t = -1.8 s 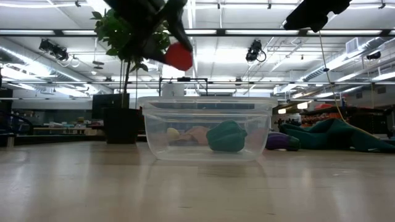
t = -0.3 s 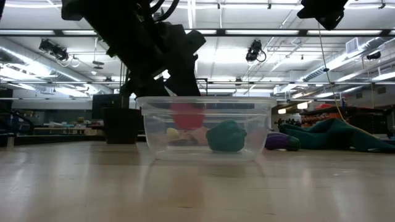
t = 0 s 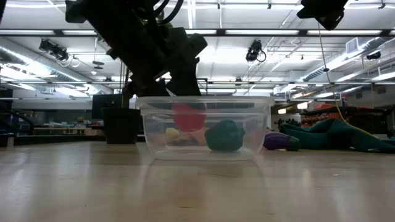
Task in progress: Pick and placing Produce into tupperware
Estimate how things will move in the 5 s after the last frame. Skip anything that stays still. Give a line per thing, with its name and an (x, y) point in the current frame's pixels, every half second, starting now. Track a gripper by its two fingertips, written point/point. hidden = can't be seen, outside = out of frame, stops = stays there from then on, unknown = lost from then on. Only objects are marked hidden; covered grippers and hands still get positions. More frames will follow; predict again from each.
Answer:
red toy fruit: (188, 117) (189, 117) (181, 130) (185, 133) stops
robot's left gripper: (181, 117)/(202, 112) (181, 117)/(202, 113) (184, 116)/(208, 109) (186, 103)/(210, 93) (201, 49)/(224, 37) (185, 68)/(207, 59) (182, 71)/(204, 60) (185, 70)/(208, 59) (176, 86)/(195, 78) (172, 110)/(190, 103) (163, 115)/(189, 106)
robot's right gripper: (301, 10)/(298, 16) (301, 10)/(298, 16) (301, 9)/(299, 16) (301, 9)/(299, 16) (301, 10)/(299, 16) (302, 12)/(300, 18) (303, 14)/(300, 20) (303, 14)/(300, 20) (307, 20)/(304, 25) stops

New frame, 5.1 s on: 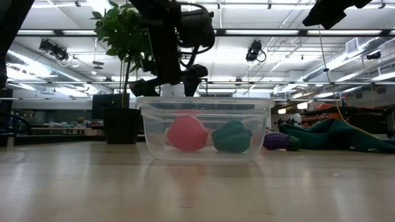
robot's left gripper: (163, 116)/(188, 107) (160, 128)/(185, 120) (160, 130)/(183, 122) (157, 133)/(180, 126) (157, 133)/(180, 127) (157, 134)/(178, 130) (165, 136)/(184, 130) (164, 135)/(183, 130) (164, 143)/(183, 137) (163, 141)/(181, 135) (165, 140)/(179, 136)

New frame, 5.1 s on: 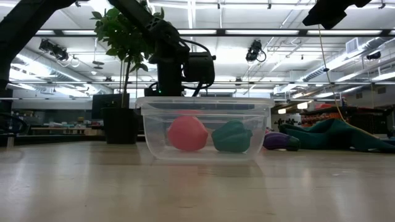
yellow lemon: hidden hidden (173, 134) (173, 134) (173, 134) (173, 134) (173, 134) (173, 134) (173, 134) (173, 134) (178, 120)
robot's left gripper: (164, 140)/(179, 135) (171, 131)/(186, 126) (187, 100)/(198, 95) (183, 100)/(192, 97) (167, 118)/(186, 113) (161, 131)/(185, 126) (159, 136)/(183, 131) (159, 141)/(183, 137) (161, 143)/(181, 139) (163, 142)/(179, 139) (171, 137)/(187, 133)

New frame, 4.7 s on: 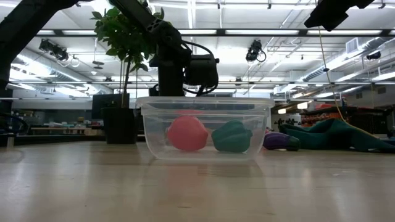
yellow lemon: (173, 134) (181, 110) (192, 77) (204, 46) (212, 41) (217, 48) (217, 66) (216, 89) (214, 112) (219, 132) (224, 136)
robot's left gripper: (165, 141)/(180, 138) (174, 124)/(189, 119) (190, 82)/(206, 74) (203, 57)/(221, 42) (209, 55)/(228, 37) (212, 64)/(231, 48) (220, 73)/(240, 60) (208, 104)/(229, 99) (203, 126)/(225, 125) (205, 130)/(232, 128) (221, 94)/(242, 90)

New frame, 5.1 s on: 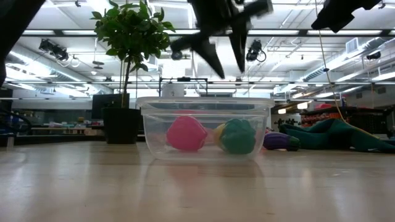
robot's left gripper: (223, 79)/(241, 74) (210, 45)/(221, 41) outside outside (159, 9)/(159, 9) (181, 31)/(182, 31) (189, 35)/(191, 33) (197, 29)/(198, 27) stops
robot's right gripper: (317, 24)/(313, 28) (321, 31)/(318, 35) (305, 62)/(304, 63) (289, 69)/(291, 72) (287, 81)/(290, 83) (295, 89)/(298, 90) (300, 109)/(308, 109) (298, 118)/(310, 117) (282, 110)/(299, 111) (280, 109)/(295, 107) (294, 120)/(311, 116)

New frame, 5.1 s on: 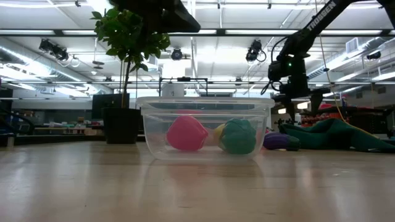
light green round fruit: hidden hidden hidden hidden hidden hidden hidden (287, 125) (279, 107) (273, 82) (264, 53)
robot's left gripper: (199, 29)/(200, 27) (201, 24)/(201, 24) (200, 25)/(202, 23) (201, 25)/(202, 24) (201, 25)/(201, 24) (201, 25)/(202, 23) (201, 25)/(202, 24) (201, 24)/(201, 24) (204, 21)/(205, 19) (197, 29)/(198, 27) (181, 48)/(182, 47)
robot's right gripper: (295, 120)/(312, 116) (296, 125)/(313, 121) (301, 133)/(318, 129) (305, 135)/(322, 131) (303, 138)/(319, 135) (302, 138)/(315, 136) (298, 138)/(310, 136) (284, 127)/(296, 126) (273, 105)/(284, 106) (263, 80)/(274, 85) (256, 51)/(267, 64)

